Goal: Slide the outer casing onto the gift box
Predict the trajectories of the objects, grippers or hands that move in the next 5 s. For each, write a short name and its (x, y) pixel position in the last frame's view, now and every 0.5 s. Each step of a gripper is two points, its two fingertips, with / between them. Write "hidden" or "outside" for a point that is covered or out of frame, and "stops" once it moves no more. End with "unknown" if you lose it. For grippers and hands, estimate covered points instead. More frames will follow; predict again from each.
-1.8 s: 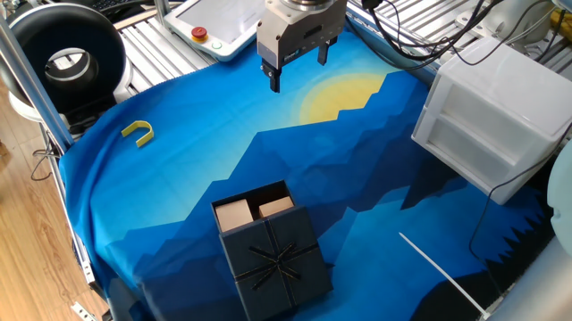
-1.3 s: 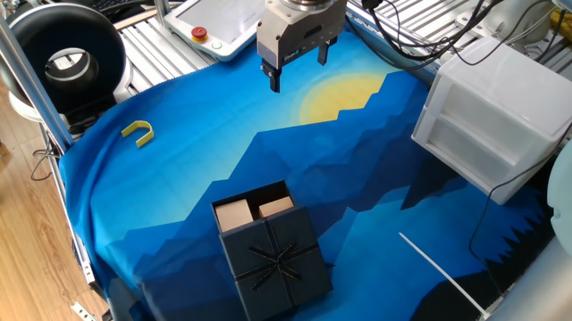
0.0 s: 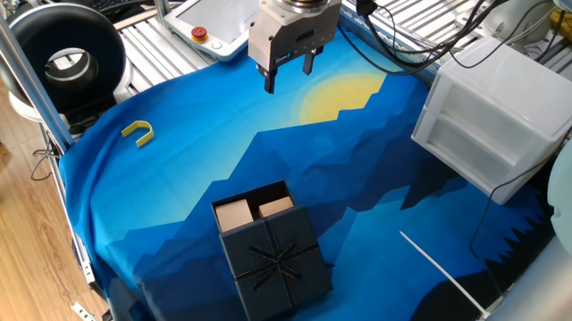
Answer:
gripper: (288, 81)/(290, 79) (287, 81)/(290, 80) (287, 81)/(290, 80) (287, 81)/(290, 80) (288, 81)/(291, 80) (294, 86)/(297, 84) (299, 96)/(301, 94) (294, 123)/(295, 120) (289, 151)/(291, 149) (292, 180)/(293, 177) (297, 195)/(297, 192)

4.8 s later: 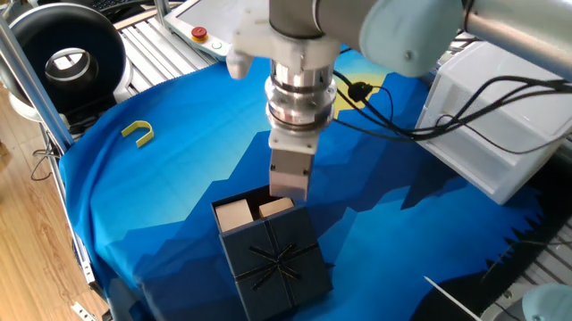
gripper: (295, 188)/(296, 184) (296, 205)/(297, 202) (293, 210)/(293, 206) (290, 203)/(290, 200) (290, 188)/(290, 184) (293, 228)/(292, 224) (321, 283)/(320, 278) (336, 317)/(334, 313) (333, 315)/(331, 311) (316, 298)/(314, 293) (313, 292)/(312, 288)

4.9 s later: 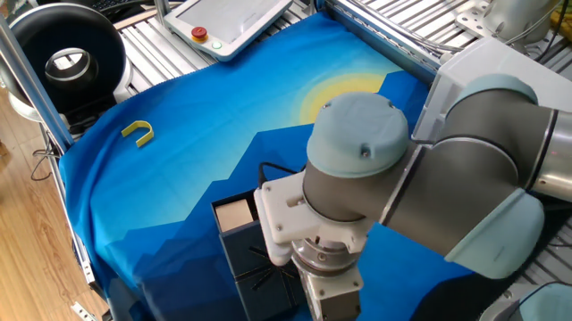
gripper: (313, 291)/(312, 287) (312, 311)/(310, 307) (301, 307)/(300, 302) outside/(289, 319) outside outside outside outside outside outside outside

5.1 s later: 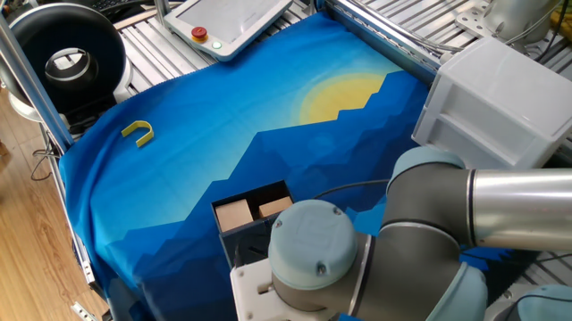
gripper: outside outside outside outside outside/(287, 317) outside/(282, 318) (279, 318)/(278, 313) (273, 310)/(272, 306) (272, 309)/(271, 305) (275, 303)/(274, 299) outside/(277, 319)

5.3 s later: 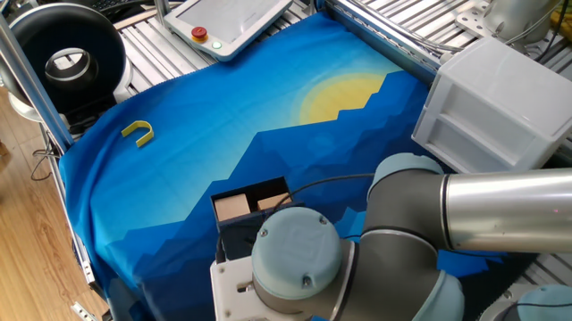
dark outer casing with ribbon bow: (272, 257) (271, 255) (268, 249) (265, 241) (261, 227) (258, 217) (256, 212) stops
black gift box tray holding wooden blocks: (259, 229) (259, 227) (257, 222) (255, 215) (254, 212) (254, 211) hidden hidden hidden hidden hidden
gripper: outside/(276, 319) (272, 314)/(271, 309) (266, 300)/(265, 295) (264, 291)/(262, 286) (262, 276)/(260, 272) (260, 260)/(258, 256) (258, 248)/(257, 244) (258, 241)/(257, 237) (264, 229)/(263, 225) (270, 265)/(269, 260) (270, 268)/(269, 264)

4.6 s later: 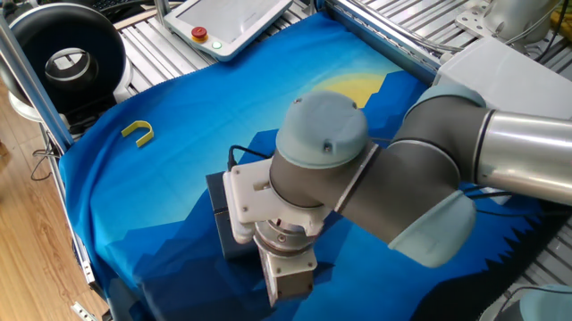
gripper: (270, 265)/(269, 261) (270, 268)/(269, 264) (264, 264)/(264, 260) (264, 252)/(264, 248) (266, 241)/(265, 237) (265, 238)/(265, 234) (265, 235)/(265, 231) (258, 247)/(258, 243) (252, 254)/(252, 250) (246, 251)/(246, 247) (246, 244)/(246, 240)

